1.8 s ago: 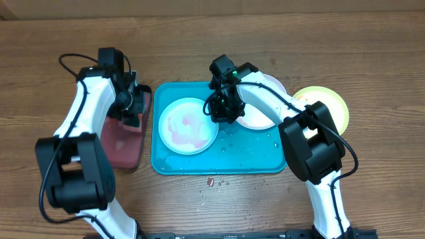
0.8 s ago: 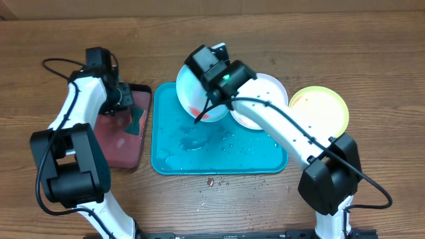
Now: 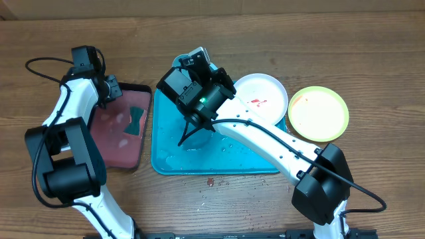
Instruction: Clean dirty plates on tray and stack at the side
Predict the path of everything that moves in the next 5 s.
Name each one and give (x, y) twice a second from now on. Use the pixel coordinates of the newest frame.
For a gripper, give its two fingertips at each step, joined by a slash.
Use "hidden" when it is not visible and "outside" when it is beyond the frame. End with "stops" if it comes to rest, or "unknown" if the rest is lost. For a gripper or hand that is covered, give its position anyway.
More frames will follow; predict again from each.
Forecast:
light blue plate: (197, 76) (197, 76) (197, 75) (199, 71) (201, 65) (231, 61) (302, 62) (328, 93) (319, 111) stops
robot's left gripper: (109, 94)/(109, 94) (101, 86)/(101, 86) (91, 83)/(92, 83) (90, 82)/(99, 78) (112, 97)/(124, 92) (120, 105)/(137, 98) (127, 106)/(146, 100) stops
robot's right gripper: (225, 76)/(226, 76) (226, 76)/(226, 76) (226, 75)/(226, 75) (225, 75)/(225, 75) (234, 65)/(234, 65) (254, 65)/(254, 65) (337, 78)/(337, 79) (351, 116)/(351, 116) (334, 110)/(346, 122) (292, 94)/(307, 99) (280, 90)/(292, 91)

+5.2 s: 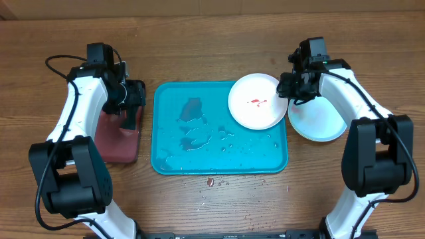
white plate: (258, 102) (246, 110) (244, 110) (242, 110) (230, 116) (210, 115) (202, 115) stops
green and pink sponge: (130, 118) (130, 118) (130, 118) (130, 118) (130, 118) (130, 118) (130, 118) (129, 117) (126, 115) (120, 112) (114, 109)
robot's left gripper: (124, 106)/(144, 100) (124, 106)/(144, 100) (124, 106)/(144, 100) (124, 106)/(144, 101) (124, 106)/(144, 101) (120, 111)/(140, 106) (121, 112)/(137, 110) (131, 118)/(133, 118) (131, 116)/(131, 116) (115, 109)/(116, 109) (115, 110)/(116, 110)
robot's right gripper: (279, 92)/(290, 93) (280, 100)/(280, 100) (275, 111)/(281, 112) (267, 117)/(272, 117) (260, 120)/(260, 120) (232, 113)/(232, 113) (233, 113)/(233, 113) stops

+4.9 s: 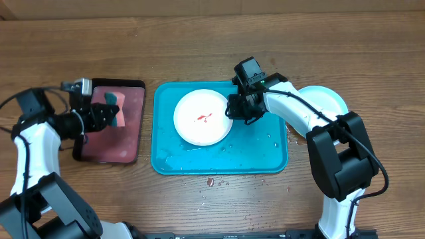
green and pink sponge: (115, 109) (113, 109) (110, 110) (131, 111) (179, 109) (206, 109) (204, 111) (203, 114) (203, 120) (196, 117) (192, 116)
robot's left gripper: (117, 109)/(117, 109) (113, 108)/(113, 108) (113, 108)/(113, 108) (120, 112)/(120, 112) (185, 108)/(185, 108) (215, 112)/(215, 112) (194, 115)/(194, 115) (208, 106)/(208, 106) (202, 116)/(202, 116) (205, 114)/(205, 114) (211, 121)/(212, 121)

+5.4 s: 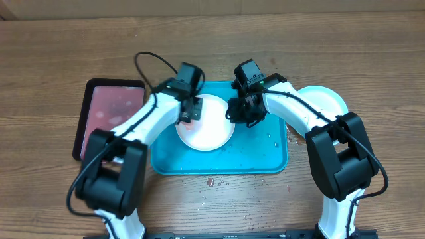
white plate: (205, 122) (205, 122) (209, 123) (223, 92) (218, 88) (216, 80) stops
green and pink sponge: (189, 116) (161, 102) (130, 105) (125, 110) (128, 118) (130, 116) (130, 116) (130, 117) (127, 121) (128, 117) (128, 116)
robot's left gripper: (187, 109)/(187, 109) (159, 94)/(159, 94) (129, 103)/(129, 103) (128, 108)/(128, 108) (122, 115)/(138, 115) (118, 128)/(138, 128) (119, 129)/(136, 128) (119, 126)/(136, 125) (128, 126)/(129, 126) (111, 108)/(136, 107) (120, 97)/(140, 95)
robot's right gripper: (236, 120)/(237, 120) (236, 123)/(240, 123) (239, 120)/(239, 120) (260, 87)/(260, 87) (247, 84)/(247, 84) (246, 80)/(246, 80) stops

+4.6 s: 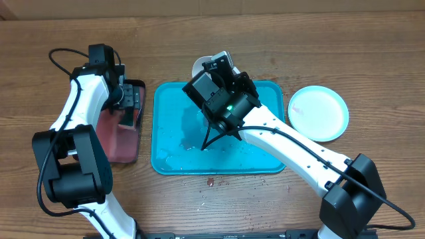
white plate: (216, 78) (216, 78) (216, 78) (220, 74) (235, 71) (259, 81) (284, 94) (308, 108) (318, 113) stops
robot's left gripper: (110, 105)/(136, 103) (122, 100)/(140, 99) (132, 107)/(133, 107) (110, 103)/(140, 100) (113, 111)/(144, 105) (114, 113)/(144, 107) (114, 113)/(144, 107) (114, 116)/(145, 109) (117, 120)/(147, 112) (112, 125)/(145, 120) (103, 135)/(141, 134)
robot's right gripper: (246, 79)/(246, 79) (246, 79)/(246, 79) (246, 79)/(246, 79) (248, 77)/(248, 77) (256, 76)/(256, 76) (325, 87)/(325, 87) (364, 114)/(364, 114) (338, 114)/(353, 127) (289, 98)/(317, 104) (297, 99)/(331, 103) (314, 116)/(353, 118)

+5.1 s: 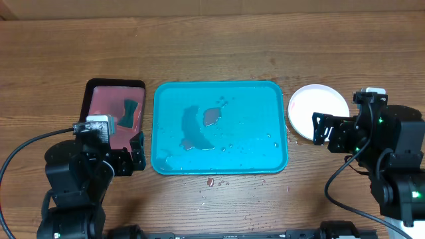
robot's left gripper: (103, 135)/(141, 134) (104, 136)/(142, 135) (104, 137)/(142, 135) (105, 137)/(142, 135) (105, 137)/(142, 136) (105, 137)/(142, 136) (105, 137)/(142, 136) (104, 141)/(142, 140) (114, 133)/(150, 135) (120, 138)/(155, 141) (120, 138)/(155, 141)
robot's right gripper: (314, 116)/(353, 118) (311, 113)/(349, 115) (318, 95)/(359, 92) (309, 120)/(348, 114) (301, 136)/(336, 132) stops

